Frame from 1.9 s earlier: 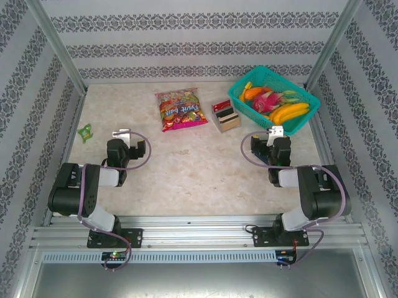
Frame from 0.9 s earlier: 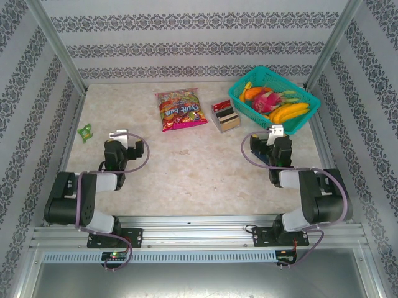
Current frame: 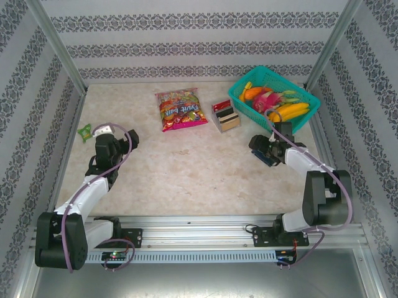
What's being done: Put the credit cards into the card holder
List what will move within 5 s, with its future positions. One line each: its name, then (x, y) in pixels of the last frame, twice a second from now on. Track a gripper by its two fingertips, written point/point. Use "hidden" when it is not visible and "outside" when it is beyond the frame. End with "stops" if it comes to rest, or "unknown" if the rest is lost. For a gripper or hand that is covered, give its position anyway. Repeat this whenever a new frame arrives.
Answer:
dark blue card holder: (264, 156) (264, 156) (246, 160) (239, 159) (226, 162) (215, 166) (203, 173) (195, 178) (195, 179) (194, 178) (193, 176)
robot's left gripper: (112, 141)/(131, 133) (117, 139)/(137, 132) (119, 140)/(138, 133) (126, 137)/(144, 132) (131, 142)/(148, 135) (157, 155)/(173, 148) (171, 161)/(186, 156) (172, 163)/(186, 157) (178, 173)/(187, 168) (182, 178)/(190, 172) (186, 177)/(191, 174)
robot's right gripper: (253, 144)/(267, 152) (245, 147)/(259, 153) (219, 159)/(232, 159) (234, 150)/(247, 153) (222, 159)/(234, 164) (208, 148)/(220, 152) (209, 163)/(217, 165) (199, 173)/(207, 175) (199, 173)/(203, 173) (202, 180)/(206, 180) (200, 178)/(203, 179)

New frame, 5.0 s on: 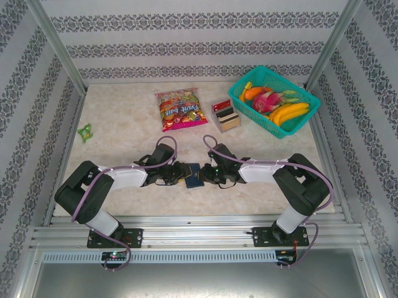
dark blue card holder: (193, 176) (195, 173) (196, 171) (195, 170) (195, 169) (197, 171) (192, 169) (186, 167) (187, 168) (187, 173) (193, 173)
robot's left gripper: (186, 177)/(191, 174) (189, 173)/(191, 172) (191, 171)/(193, 170) (191, 169)/(192, 168) (191, 169)/(192, 168) (191, 169)/(192, 169) (179, 172)/(191, 167) (178, 168)/(189, 164) (176, 166)/(177, 166) (170, 175)/(172, 175) (165, 163)/(176, 161)
robot's right gripper: (200, 178)/(203, 179) (201, 176)/(206, 178) (196, 171)/(205, 173) (206, 169)/(213, 170) (205, 164)/(215, 166) (205, 170)/(208, 171) (201, 163)/(201, 163) (195, 161)/(196, 161) (208, 167)/(208, 167) (213, 172)/(215, 172) (217, 129)/(230, 131)

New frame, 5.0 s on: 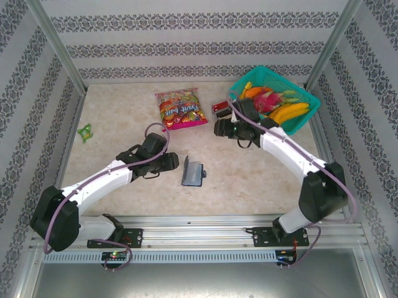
clear card stand with cards: (226, 116) (226, 116) (226, 116) (219, 127) (203, 143) (201, 142) (203, 143) stops
red credit card: (222, 107) hidden (222, 107) hidden hidden (206, 133) (210, 135) (213, 137) stops
robot's left gripper: (165, 163)/(176, 162) (160, 160)/(172, 158) (157, 160)/(170, 157) (157, 160)/(170, 157) (155, 162)/(168, 158) (174, 157)/(185, 150) (185, 152)/(193, 146) (190, 145)/(195, 141) stops
robot's right gripper: (217, 130)/(230, 132) (211, 115)/(223, 116) (214, 122)/(225, 123) (203, 128)/(213, 129) (179, 140)/(189, 141) (207, 110)/(218, 112) (201, 127)/(211, 131) (206, 133)/(215, 136) (212, 127)/(226, 129) (211, 132)/(225, 129) (212, 135)/(226, 130)

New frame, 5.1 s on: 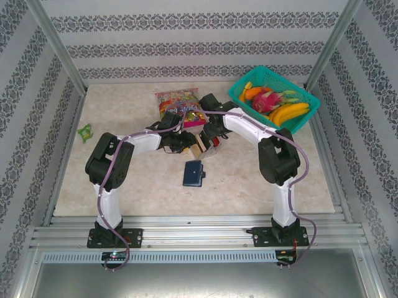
dark blue card holder: (193, 173) (193, 173) (193, 173) (193, 173) (193, 173) (193, 173) (193, 173) (192, 173) (190, 173) (187, 173) (184, 173)
red credit card: (213, 138) (214, 138) (214, 138) (213, 137) (213, 137) (215, 138) (220, 146) (225, 153) (223, 158) (211, 160) (199, 163)
robot's left gripper: (189, 147)/(195, 144) (190, 147)/(195, 144) (190, 147)/(195, 144) (190, 147)/(195, 144) (189, 147)/(195, 143) (182, 147)/(191, 143) (184, 168)/(200, 169) (184, 173)/(200, 179) (188, 173)/(191, 175) (186, 168)/(187, 169) (178, 173)/(179, 172)
robot's right gripper: (213, 134)/(227, 129) (214, 133)/(224, 129) (216, 131)/(221, 128) (214, 129)/(214, 129) (210, 129)/(210, 129) (217, 126)/(217, 126) (229, 141)/(230, 142) (233, 152)/(234, 152) (231, 155)/(231, 155) (225, 155)/(226, 155) (205, 157)/(206, 157)

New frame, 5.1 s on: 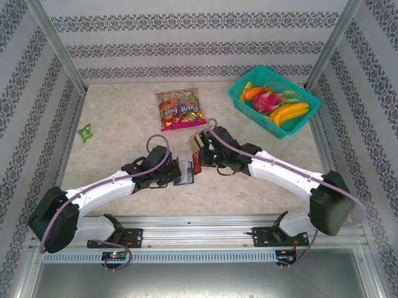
robot's left gripper: (179, 173)/(179, 173) (176, 173)/(177, 173) (174, 173)/(175, 173) (167, 177)/(167, 177) stops
robot's right gripper: (200, 158)/(201, 158) (189, 159)/(189, 159) (192, 164)/(192, 164) (201, 165)/(201, 165) (203, 153)/(203, 153) (195, 158)/(196, 158) (187, 160)/(187, 159) (199, 161)/(200, 161) (202, 163)/(202, 163) stops

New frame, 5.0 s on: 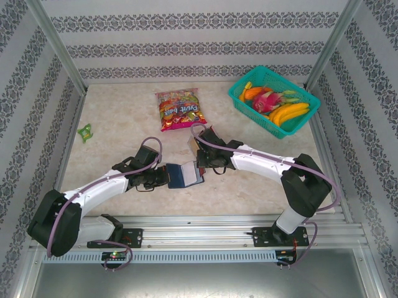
dark blue card holder: (185, 175) (185, 176) (191, 176) (190, 177) (190, 177) (192, 176) stops
red credit card: (201, 166) (198, 169) (189, 173) (189, 175) (189, 175) (193, 173) (197, 171) (198, 169) (197, 170) (196, 173) (198, 174)
robot's left gripper: (168, 180)/(168, 180) (167, 183)/(167, 183) (176, 182)/(176, 182) (167, 179)/(174, 177) (169, 178)/(179, 175) (174, 176)/(179, 175) stops
robot's right gripper: (202, 161)/(203, 161) (198, 165)/(198, 165) (191, 167)/(192, 167) (193, 171)/(193, 171) (194, 171)/(194, 171) (197, 166)/(197, 167) (200, 167)/(201, 167) (201, 162)/(202, 162) (201, 166)/(202, 166) (200, 168)/(200, 168) (204, 170)/(204, 170)

